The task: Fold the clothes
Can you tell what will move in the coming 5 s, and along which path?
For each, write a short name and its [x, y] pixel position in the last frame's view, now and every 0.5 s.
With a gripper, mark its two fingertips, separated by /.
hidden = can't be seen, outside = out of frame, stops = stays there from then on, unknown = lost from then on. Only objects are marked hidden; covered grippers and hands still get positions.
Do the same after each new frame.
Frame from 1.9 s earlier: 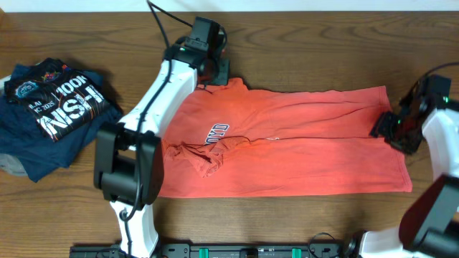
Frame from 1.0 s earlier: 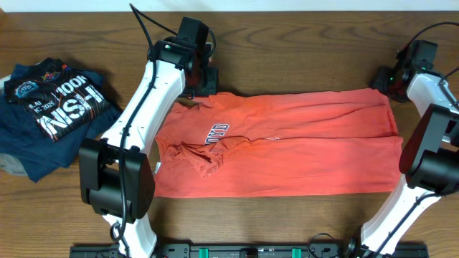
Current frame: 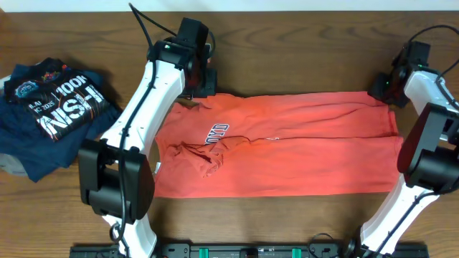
red t-shirt: [278, 145] [280, 153] [280, 162] stops
robot's left gripper: [203, 90]/[204, 90] [195, 116]/[196, 116] [194, 143]/[195, 143] [201, 157]/[204, 157] [195, 152]/[208, 153] [179, 170]/[200, 170] [189, 181]/[190, 180] [218, 185]/[231, 181] [195, 189]/[210, 189] [177, 189]/[196, 190] [185, 192]/[202, 196]
robot's right gripper: [379, 95]/[379, 95] [409, 111]/[409, 111] [416, 139]/[416, 139] [411, 150]/[422, 155] [396, 147]/[406, 152] [373, 159]/[387, 166] stops

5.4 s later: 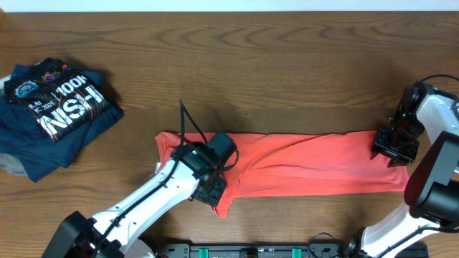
red t-shirt: [279, 165] [279, 165] [280, 165] [280, 164] [280, 164] [280, 164] [280, 164] [280, 164] [280, 165] [277, 165] [269, 165]
robot's left gripper: [198, 189]/[215, 197] [199, 189]/[214, 196] [213, 195]/[213, 196] [260, 161]/[270, 165] [243, 167]/[255, 169] [267, 172]/[275, 174] [245, 152]/[260, 156] [182, 132]/[199, 129] [177, 133]/[195, 130] stops
robot's right gripper: [373, 158]/[387, 165] [372, 158]/[387, 165] [372, 159]/[387, 165] [372, 159]/[387, 166] [372, 159]/[387, 166] [371, 158]/[386, 165] [372, 158]/[388, 165] [382, 150]/[410, 164] [380, 158]/[401, 168] [397, 158]/[397, 158] [356, 138]/[356, 138]

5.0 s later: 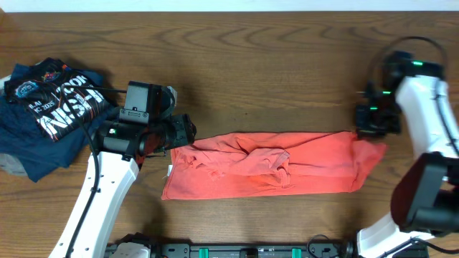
red t-shirt: [269, 165] [263, 165] [257, 165] [253, 166] stops
robot's left gripper: [177, 133]/[195, 129] [177, 133]/[195, 130] [177, 135]/[195, 132] [174, 140]/[192, 136] [174, 140]/[192, 136] [174, 140]/[192, 136] [173, 140]/[191, 137] [173, 141]/[191, 137] [173, 141]/[191, 137] [171, 142]/[193, 138] [162, 151]/[192, 145]
robot's right gripper: [356, 138]/[356, 138] [297, 154]/[298, 153] [280, 154]/[290, 152] [308, 155]/[322, 155] [299, 173]/[302, 173] [263, 178]/[268, 177] [276, 150]/[288, 146] [284, 161]/[300, 157] [271, 171]/[271, 171] [255, 182]/[258, 180] [287, 151]/[291, 150]

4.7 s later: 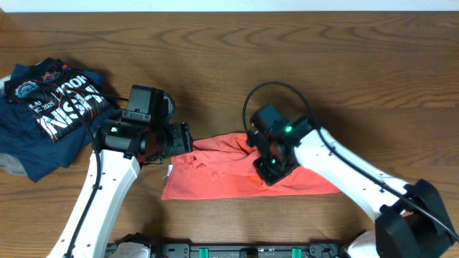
red t-shirt: [252, 166] [252, 166] [255, 166] [250, 164] [231, 158] [229, 157] [237, 159] [243, 161] [244, 159] stops
robot's left gripper: [167, 146]/[191, 141] [163, 161]/[193, 155] [173, 172]/[200, 167] [179, 162]/[179, 162] [159, 135]/[160, 135] [235, 150]/[236, 150] [260, 162]/[271, 165] [221, 121]/[236, 123] [212, 145]/[225, 145] [210, 164]/[222, 165] [194, 133]/[221, 133]
robot's right gripper: [265, 177]/[267, 176] [298, 149]/[303, 148] [300, 150]/[305, 149] [311, 145]/[316, 144] [330, 140]/[336, 140] [328, 141]/[334, 141] [325, 142]/[332, 142] [284, 141]/[294, 138] [260, 156]/[268, 152] [257, 140]/[270, 135] [268, 139]/[285, 131]

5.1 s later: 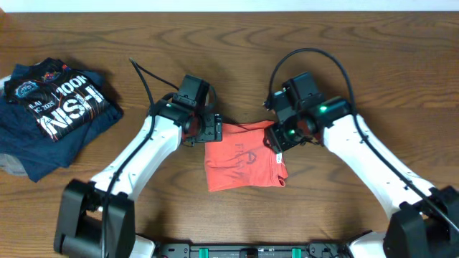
red t-shirt: [245, 156] [248, 159] [234, 158] [102, 89] [67, 93] [49, 105] [43, 105] stops
robot's left gripper: [191, 133]/[219, 132] [214, 141]/[231, 141] [204, 136]/[205, 136] [57, 68]/[59, 67] outside/[3, 95] [18, 104]/[42, 76] [131, 130]/[166, 121] [123, 155]/[160, 146] [98, 173]/[140, 163] stops
robot's right gripper: [264, 143]/[280, 135] [259, 163]/[273, 155] [275, 160]/[288, 155] [291, 146]/[307, 143] [292, 151]/[309, 146] [280, 119]/[311, 115] [320, 137]/[352, 145] [328, 135]/[364, 137] [338, 161]/[378, 164] [336, 176]/[376, 180] [344, 155]/[385, 156]

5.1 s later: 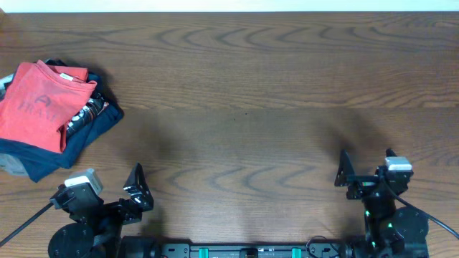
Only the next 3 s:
robot's left gripper: [97, 174]/[139, 164] [97, 174]/[139, 164] [97, 174]/[139, 164] [97, 178]/[138, 167] [109, 154]/[144, 144] [116, 150]/[150, 142] [116, 150]/[150, 142]
robot's right gripper: [344, 148]/[386, 148] [336, 144]/[377, 141] stops

